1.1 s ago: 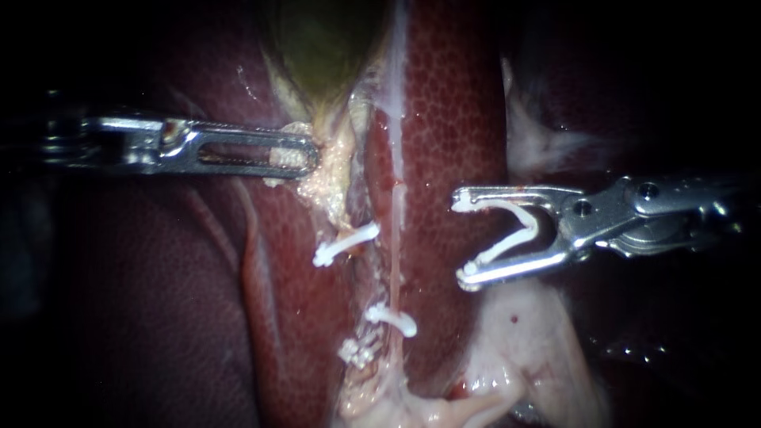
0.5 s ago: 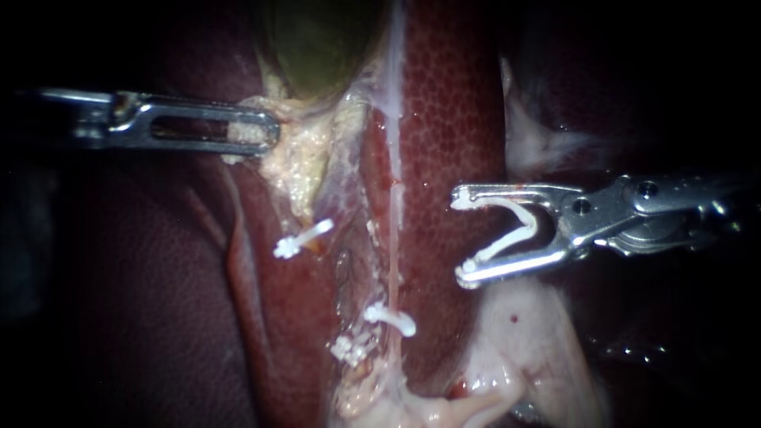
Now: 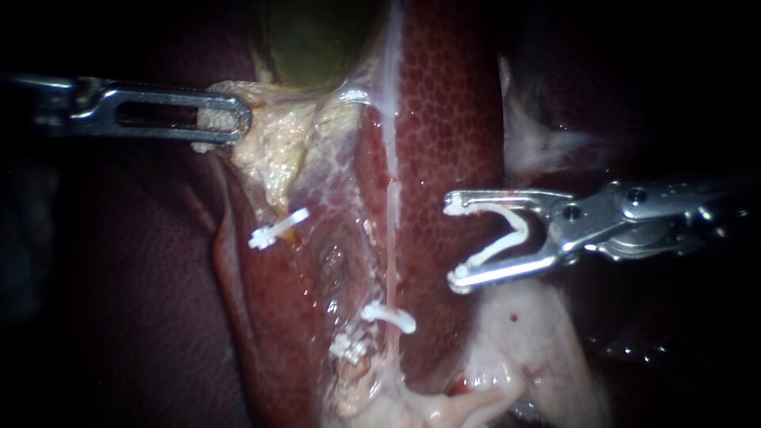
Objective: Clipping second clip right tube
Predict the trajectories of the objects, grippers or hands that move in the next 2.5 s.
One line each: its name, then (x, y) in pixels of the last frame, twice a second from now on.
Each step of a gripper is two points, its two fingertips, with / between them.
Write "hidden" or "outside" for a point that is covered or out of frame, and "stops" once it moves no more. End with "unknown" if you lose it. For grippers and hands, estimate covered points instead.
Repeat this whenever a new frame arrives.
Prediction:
white surgical clip: (490, 238) (438, 270) (412, 285) (386, 300) (380, 310) (378, 312)
right gripper: (446, 197)/(451, 288) (402, 237)/(402, 310) (379, 256)/(378, 323) (356, 275)/(354, 335) (347, 297)/(347, 331) (345, 307)/(345, 322)

